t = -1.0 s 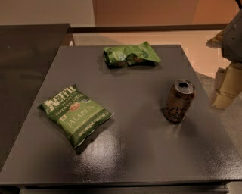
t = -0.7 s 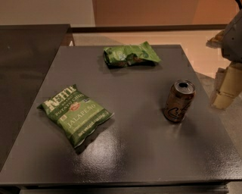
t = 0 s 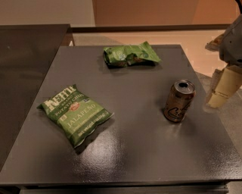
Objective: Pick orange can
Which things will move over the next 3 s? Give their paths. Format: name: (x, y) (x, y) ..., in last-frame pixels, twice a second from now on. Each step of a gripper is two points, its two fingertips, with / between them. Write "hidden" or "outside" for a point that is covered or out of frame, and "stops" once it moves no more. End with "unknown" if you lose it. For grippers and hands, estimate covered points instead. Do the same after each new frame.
orange soda can: (179, 101) (179, 101) (179, 101) (179, 102) (178, 104) (179, 94) (180, 84)
robot gripper: (209, 110)/(206, 47) (199, 117)/(196, 58) (189, 125)/(186, 68) (182, 125)/(180, 76) (174, 114)/(175, 86) (175, 103)/(177, 75) (175, 92)/(180, 65)

